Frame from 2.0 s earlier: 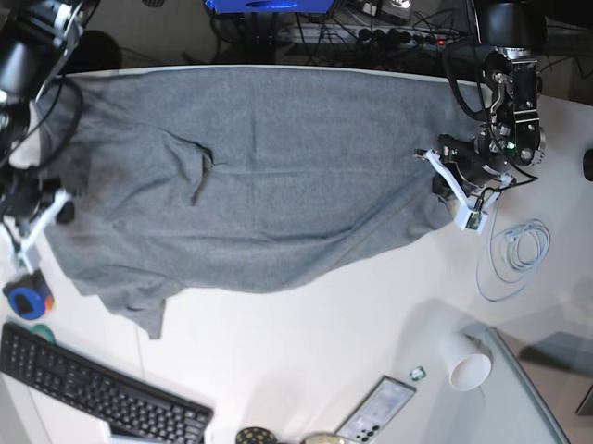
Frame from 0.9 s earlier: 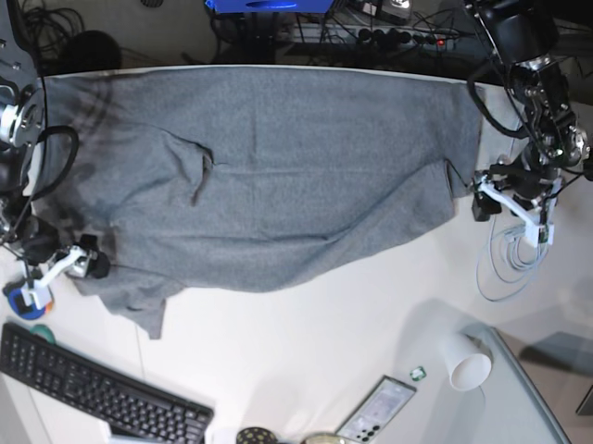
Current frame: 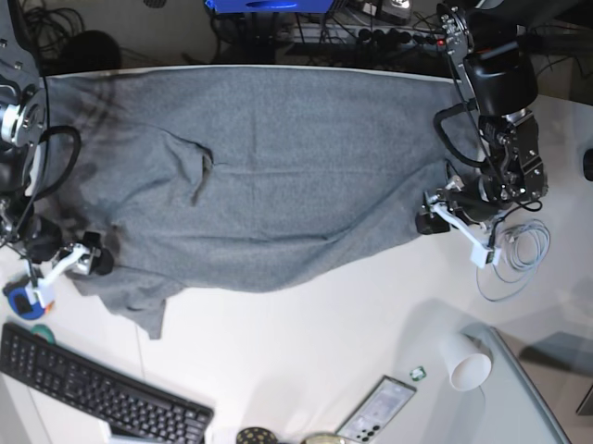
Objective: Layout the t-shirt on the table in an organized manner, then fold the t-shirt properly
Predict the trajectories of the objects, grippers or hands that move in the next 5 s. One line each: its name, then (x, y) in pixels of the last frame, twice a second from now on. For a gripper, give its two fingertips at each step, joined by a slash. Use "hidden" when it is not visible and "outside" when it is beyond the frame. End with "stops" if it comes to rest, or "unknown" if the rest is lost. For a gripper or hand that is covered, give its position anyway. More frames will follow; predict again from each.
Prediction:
robot's left gripper: (451, 225)/(422, 229) (437, 234)/(426, 235) (448, 278)/(448, 278) (454, 280)/(453, 280) (453, 277)/(452, 277) (452, 266)/(451, 266) (447, 262)/(447, 262) (449, 262)/(449, 262) (449, 260)/(448, 260) (450, 260)/(450, 260) (454, 260)/(453, 260)
robot's right gripper: (105, 275)/(77, 267) (105, 273)/(77, 266) (73, 285)/(45, 272) (73, 261)/(44, 248) (60, 248)/(59, 248) (65, 247)/(64, 247) (72, 197)/(63, 198) (74, 281)/(47, 274) (104, 269)/(79, 262) (97, 260)/(73, 253) (113, 260)/(97, 257)

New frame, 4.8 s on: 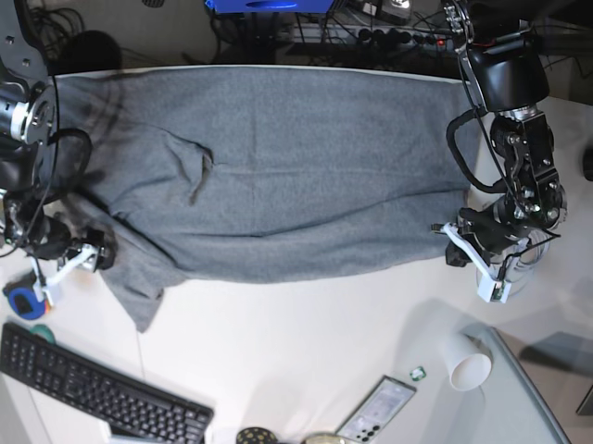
grey t-shirt: (254, 176) (255, 174) (256, 180) (256, 187) (254, 180) (252, 164) (251, 149) (251, 142) stops
robot's left gripper: (451, 260)/(450, 260) (453, 255)/(453, 255) (459, 271)/(458, 271) (451, 315)/(451, 315) (445, 301)/(444, 301) (443, 258)/(443, 258) (449, 213)/(448, 213) (460, 178)/(459, 178) (460, 174)/(459, 174) (461, 162)/(460, 162) (450, 162)/(449, 161)
robot's right gripper: (109, 264)/(84, 257) (103, 257)/(100, 256) (87, 294)/(86, 294) (78, 310)/(77, 310) (77, 294)/(76, 294) (73, 252)/(72, 252) (61, 224)/(59, 224) (66, 189)/(64, 189) (72, 164)/(71, 164) (71, 166)/(69, 166) (74, 158)/(73, 158)

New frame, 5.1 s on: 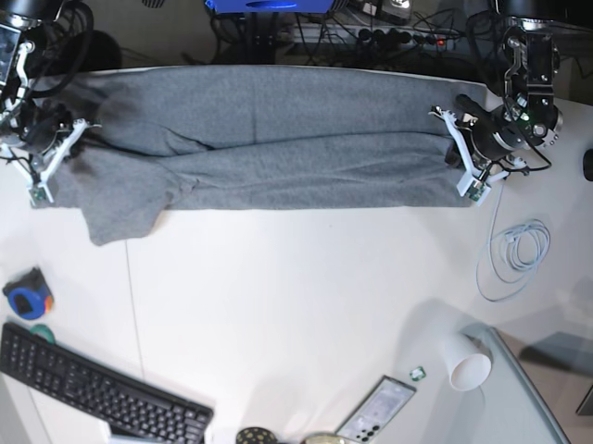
robot's left gripper: (450, 162)/(450, 161) (459, 168)/(446, 160) (525, 193)/(491, 183) (546, 157)/(533, 156) (536, 155)/(536, 155) (535, 155)/(535, 155) (532, 165)/(532, 165) (533, 167)/(532, 167) (531, 163)/(530, 163) (529, 165)/(529, 165) (531, 168)/(531, 168)
robot's right gripper: (74, 158)/(73, 158) (87, 154)/(55, 159) (94, 257)/(64, 255) (102, 252)/(77, 244) (94, 243)/(93, 243) (86, 217)/(84, 217) (98, 149)/(96, 150) (103, 124)/(97, 126) (129, 177)/(119, 181) (176, 150)/(175, 150) (165, 190)/(164, 191)

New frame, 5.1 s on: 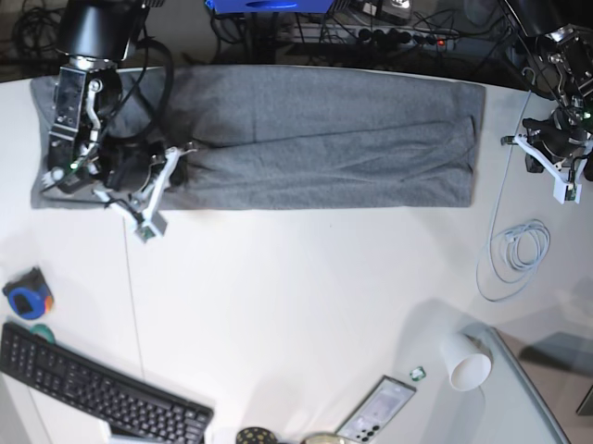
grey t-shirt: (255, 140) (255, 140) (255, 140) (255, 140) (255, 140) (261, 140) (274, 141) (243, 141) (221, 141) (215, 141) (214, 141)
robot's left gripper: (531, 168)/(531, 168) (509, 165)/(509, 165) (510, 157)/(475, 161) (479, 158)/(444, 163) (457, 155)/(443, 158) (466, 159)/(464, 159) (465, 178)/(462, 177) (362, 185)/(359, 184) (282, 175)/(279, 173) (265, 166)/(262, 164) (258, 167)/(255, 165)
robot's right gripper: (178, 185)/(177, 185) (154, 198)/(152, 198) (145, 187)/(143, 188) (145, 187)/(143, 188) (145, 187)/(143, 188) (145, 187)/(143, 188) (144, 187)/(142, 188) (139, 188)/(137, 189) (114, 188)/(112, 188) stops

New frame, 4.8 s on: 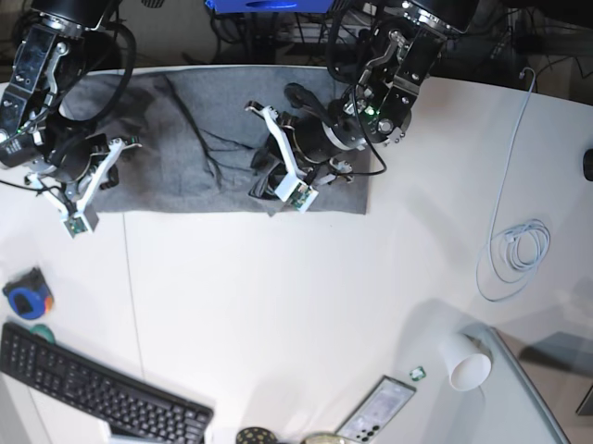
grey t-shirt: (214, 141) (214, 141) (214, 141) (213, 141) (213, 141) (213, 141) (213, 141) (213, 141) (212, 139) (209, 134) (205, 127)
robot's left gripper: (259, 167)/(256, 165) (258, 172)/(255, 170) (260, 172)/(257, 171) (254, 173)/(251, 171) (245, 177)/(222, 159) (174, 164)/(155, 138) (288, 205)/(288, 205) (239, 145)/(239, 145) (249, 171)/(249, 171) (233, 204)/(232, 204) (204, 194)/(204, 194)

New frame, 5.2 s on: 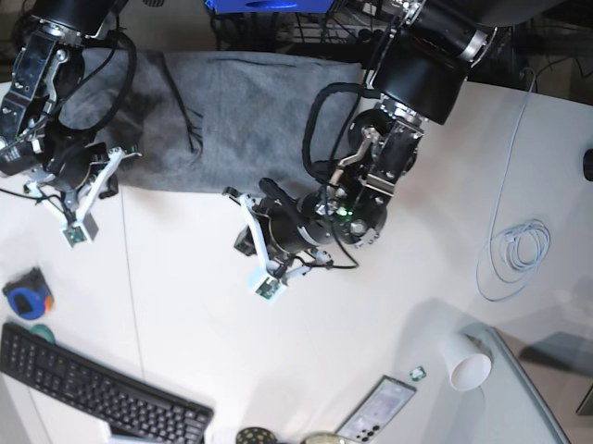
grey t-shirt: (203, 124) (203, 124) (206, 133) (212, 154) (210, 163) stops
robot's left gripper: (240, 243)/(239, 243) (262, 174)/(262, 174) (290, 157)/(290, 157) (291, 176)/(291, 175) (303, 198)/(303, 198) (419, 206)/(419, 206) (424, 162)/(424, 162) (374, 170)/(374, 170) (366, 188)/(366, 188) (350, 184)/(350, 184) (351, 192)/(351, 192)
robot's right gripper: (113, 196)/(111, 197) (104, 188)/(103, 188) (116, 156)/(115, 156) (127, 199)/(125, 199) (96, 215)/(94, 215) (52, 183)/(15, 165) (63, 189)/(39, 165) (94, 183)/(65, 166) (96, 181)/(71, 168) (99, 185)/(81, 175) (99, 172)/(97, 171)

